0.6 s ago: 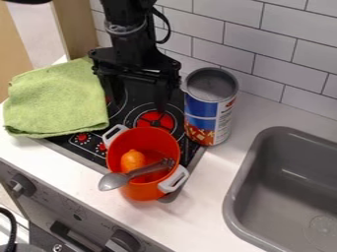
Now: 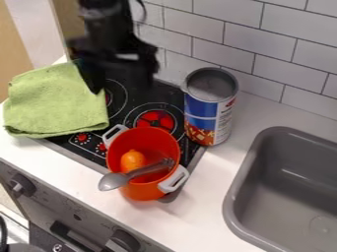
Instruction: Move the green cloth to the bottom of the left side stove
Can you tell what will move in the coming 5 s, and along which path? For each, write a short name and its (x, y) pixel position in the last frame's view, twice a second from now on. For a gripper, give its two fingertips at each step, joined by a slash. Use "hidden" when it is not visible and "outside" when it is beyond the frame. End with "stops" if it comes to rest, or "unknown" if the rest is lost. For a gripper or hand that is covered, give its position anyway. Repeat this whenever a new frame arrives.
green cloth: (58, 99) (58, 99) (58, 99) (58, 99) (58, 99) (59, 99) (57, 105) (55, 113) (51, 123) (49, 125) (43, 132)
black robot gripper: (95, 94)/(142, 93) (72, 93)/(105, 91) (48, 92)/(68, 90) (41, 95)/(53, 92) (46, 100)/(55, 98) (52, 109)/(59, 108) (51, 117)/(58, 117) (47, 124)/(53, 126) (39, 133)/(43, 135) (37, 134)/(41, 137) (29, 138)/(33, 141)

